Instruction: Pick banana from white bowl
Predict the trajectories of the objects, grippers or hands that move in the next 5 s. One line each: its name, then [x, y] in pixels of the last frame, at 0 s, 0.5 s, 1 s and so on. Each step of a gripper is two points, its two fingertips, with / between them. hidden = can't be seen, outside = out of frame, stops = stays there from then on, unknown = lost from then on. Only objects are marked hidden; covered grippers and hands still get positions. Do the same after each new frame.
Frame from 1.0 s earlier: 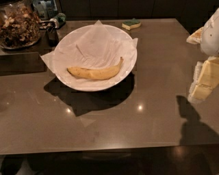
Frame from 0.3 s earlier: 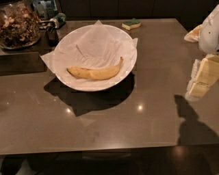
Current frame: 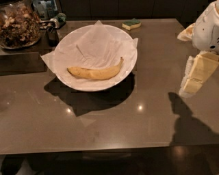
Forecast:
robot gripper: [178, 38]/[184, 95] [166, 39]/[172, 91] [161, 38]/[166, 90] [140, 39]/[146, 85] [132, 38]/[138, 83] [127, 37]/[133, 82] [115, 35]/[122, 79] [107, 35]/[114, 78] [105, 38]/[109, 78] [101, 45]/[105, 76] [96, 52]/[100, 80]

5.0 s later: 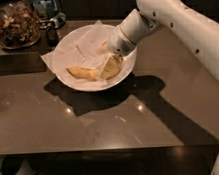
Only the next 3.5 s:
yellow banana: [97, 73] [97, 73] [97, 73] [97, 73] [98, 72] [99, 64] [102, 57] [105, 53]
robot gripper: [96, 52]/[100, 80] [94, 57]/[97, 81] [92, 64]/[95, 82] [94, 68]/[96, 81] [95, 68]/[97, 80] [95, 61]/[98, 73] [98, 53]/[103, 67] [100, 49]/[107, 65]

